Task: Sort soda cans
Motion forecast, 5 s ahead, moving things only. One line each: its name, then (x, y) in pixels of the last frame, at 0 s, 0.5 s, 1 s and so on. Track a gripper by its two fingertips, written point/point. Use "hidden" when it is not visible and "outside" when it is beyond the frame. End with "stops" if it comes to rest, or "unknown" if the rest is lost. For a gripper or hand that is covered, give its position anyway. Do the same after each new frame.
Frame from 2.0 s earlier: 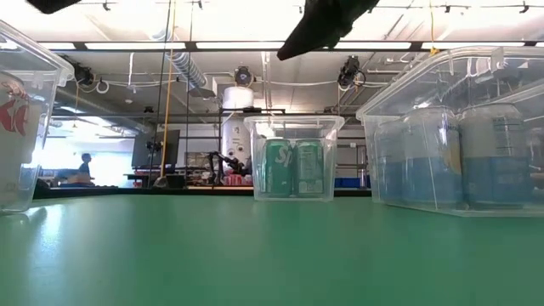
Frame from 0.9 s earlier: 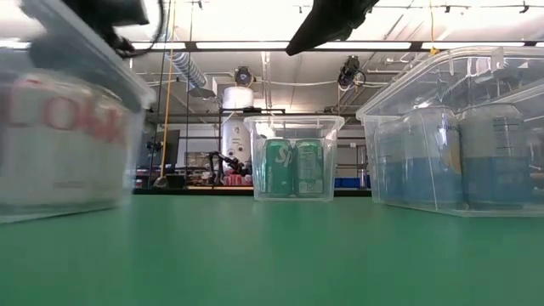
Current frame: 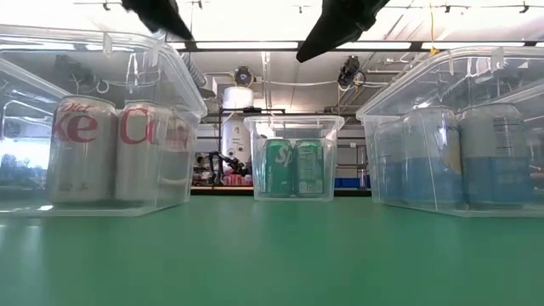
clear bin of Diet Coke cans: (94, 123) (94, 123) (99, 127) (140, 143) (172, 152) (188, 157) stops
clear bin of blue and white Spindrift cans: (462, 134) (462, 134) (462, 134) (462, 134) (462, 134) (462, 134) (459, 136) (450, 142) (436, 148) (409, 155) (397, 158)
robot's left gripper: (196, 49)/(196, 49) outside (19, 49)/(19, 49) (104, 106)/(104, 106) (155, 125)/(155, 125) (182, 146)/(182, 146) (172, 124)/(172, 124) (174, 79)/(174, 79) (178, 58)/(178, 58) (184, 51)/(184, 51) (191, 49)/(191, 49)
robot's right gripper: (299, 57)/(299, 57) (300, 55)/(300, 55) (305, 59)/(305, 59) (309, 62)/(309, 62) (322, 69)/(322, 69) (345, 74)/(345, 74) (443, 25)/(443, 25) (537, 73)/(537, 73) (450, 115)/(450, 115) (420, 154)/(420, 154) (405, 153)/(405, 153)

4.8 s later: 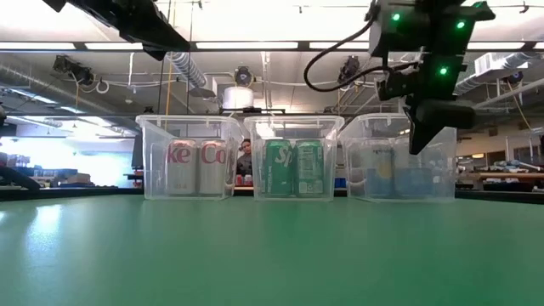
robot's left gripper: (189, 47)/(189, 47) (193, 52)/(193, 52) (202, 5)/(202, 5) (197, 16)/(197, 16) (196, 18)/(196, 17) (174, 16)/(174, 16) (155, 50)/(155, 50) (144, 56)/(144, 56) (149, 92)/(149, 92) (150, 86)/(149, 86) (150, 81)/(149, 80)
robot's right gripper: (411, 154)/(411, 154) (396, 153)/(396, 153) (382, 105)/(382, 105) (358, 67)/(358, 67) (405, 68)/(405, 68) (425, 84)/(425, 84) (423, 83)/(423, 83) (421, 87)/(421, 87) (415, 105)/(415, 105) stops

